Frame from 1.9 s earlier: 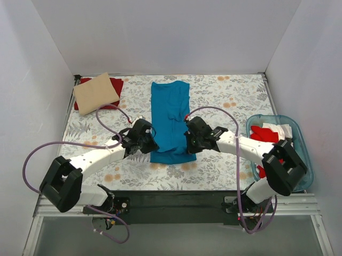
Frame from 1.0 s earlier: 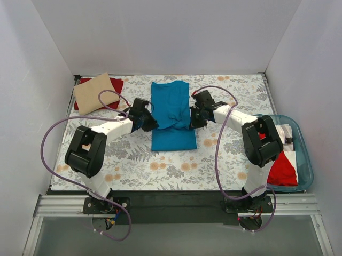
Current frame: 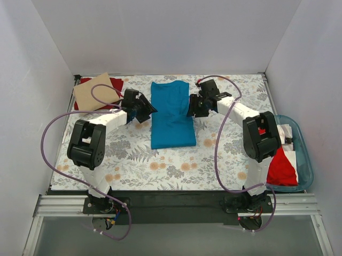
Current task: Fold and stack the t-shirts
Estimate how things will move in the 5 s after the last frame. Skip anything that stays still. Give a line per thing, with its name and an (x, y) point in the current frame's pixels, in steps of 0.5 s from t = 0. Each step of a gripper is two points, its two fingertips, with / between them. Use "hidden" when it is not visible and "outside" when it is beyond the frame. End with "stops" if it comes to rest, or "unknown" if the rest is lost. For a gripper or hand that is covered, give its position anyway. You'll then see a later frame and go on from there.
robot's left gripper: (150, 117)/(157, 111) (161, 116)/(162, 115) (160, 120)/(161, 119) (159, 119)/(160, 119) (159, 119)/(159, 119) (158, 116)/(158, 115) (158, 110)/(159, 109) (157, 111)/(158, 111) (156, 114)/(157, 113) (155, 128)/(156, 127) (168, 138)/(169, 137)
robot's right gripper: (187, 116)/(194, 116) (179, 119)/(183, 119) (179, 119)/(182, 119) (184, 117)/(186, 118) (187, 116)/(189, 117) (188, 114)/(190, 115) (190, 99)/(191, 99) (180, 107)/(180, 107) (178, 101)/(180, 103) (184, 106)/(186, 107) (178, 137)/(180, 138)

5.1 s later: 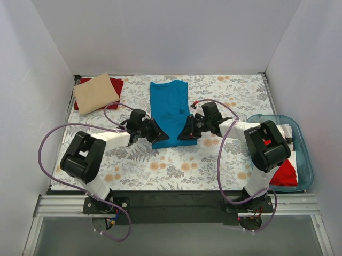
blue t-shirt: (172, 115) (172, 115) (172, 115) (172, 115) (172, 116) (172, 116) (172, 116) (172, 116) (172, 116) (172, 117) (173, 131)
robot's left gripper: (168, 138)/(169, 137) (167, 149)/(168, 148) (169, 146)/(169, 145) (168, 143)/(169, 142) (167, 143)/(168, 143) (165, 143)/(166, 142) (150, 138)/(155, 133) (148, 149)/(153, 144) (151, 148)/(155, 144) (154, 149)/(155, 148) (154, 166)/(155, 165)
robot's right gripper: (178, 138)/(180, 138) (183, 149)/(185, 149) (183, 144)/(184, 145) (175, 139)/(176, 140) (189, 146)/(190, 147) (197, 149)/(198, 150) (195, 144)/(199, 146) (192, 143)/(196, 145) (191, 143)/(194, 145) (192, 145)/(192, 145) (196, 165)/(196, 165)

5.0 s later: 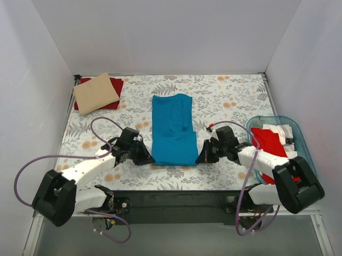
blue t-shirt: (173, 131) (172, 135) (171, 126) (170, 121) (170, 117) stops
robot's left gripper: (154, 162)/(155, 161) (155, 160)/(156, 160) (154, 128)/(155, 128) (154, 105)/(155, 104) (140, 101)/(147, 92) (155, 99)/(158, 97) (152, 103)/(154, 102) (141, 103)/(150, 95) (138, 115)/(148, 108) (142, 118)/(152, 111) (151, 118)/(162, 113)
robot's right gripper: (196, 161)/(196, 161) (197, 156)/(197, 156) (190, 129)/(190, 129) (187, 107)/(187, 107) (190, 94)/(198, 97) (173, 109)/(180, 109) (176, 119)/(183, 119) (176, 120)/(184, 119) (179, 113)/(188, 113) (179, 111)/(187, 111) (183, 116)/(192, 116)

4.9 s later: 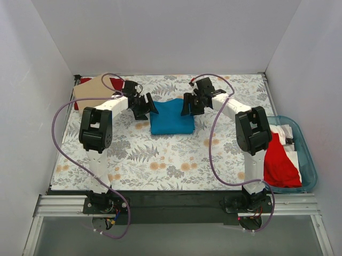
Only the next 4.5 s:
blue t-shirt: (172, 117) (173, 117) (154, 103) (130, 93) (119, 85) (112, 81) (106, 75) (102, 81) (100, 86) (99, 86)
robot's left gripper: (148, 119)/(158, 114) (157, 118)/(160, 117) (144, 100)/(146, 99) (117, 85)/(119, 84) (106, 75)/(108, 75) (100, 73)/(101, 72) (100, 66)/(101, 65) (87, 80)/(91, 77) (75, 99)/(83, 88) (97, 96)/(107, 86)
robot's right gripper: (182, 115)/(190, 115) (183, 116)/(191, 116) (185, 116)/(194, 116) (181, 122)/(189, 122) (179, 124)/(187, 123) (178, 126)/(186, 125) (178, 126)/(186, 125) (177, 126)/(185, 126) (175, 128)/(184, 126) (178, 122)/(188, 121)

